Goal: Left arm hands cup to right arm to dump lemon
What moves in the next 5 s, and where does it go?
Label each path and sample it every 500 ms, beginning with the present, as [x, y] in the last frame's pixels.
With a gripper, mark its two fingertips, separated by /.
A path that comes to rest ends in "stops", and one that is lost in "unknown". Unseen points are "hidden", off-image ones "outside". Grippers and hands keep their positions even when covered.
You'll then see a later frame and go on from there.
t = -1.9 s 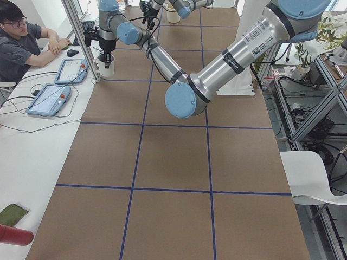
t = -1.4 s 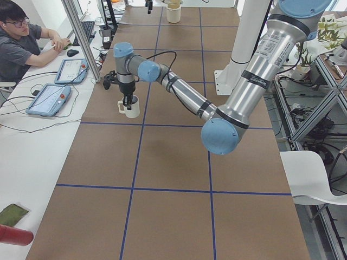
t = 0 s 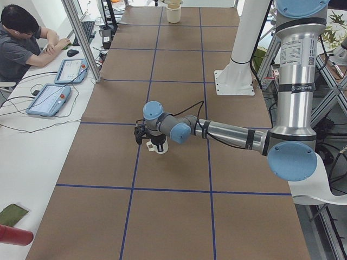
robot's left gripper: [160, 149]/[160, 148] [165, 149]/[164, 148] [167, 153]/[165, 144] [159, 152]/[159, 137] [140, 168]/[144, 151] [137, 180]/[142, 162] stops
robot's right gripper: [157, 7]/[156, 2] [158, 6]/[157, 2] [159, 6]/[158, 1] [161, 8]/[160, 2] [164, 6]/[163, 1] [168, 4]/outside [170, 6]/[169, 1] [172, 6]/[172, 2] [173, 4]/outside stops

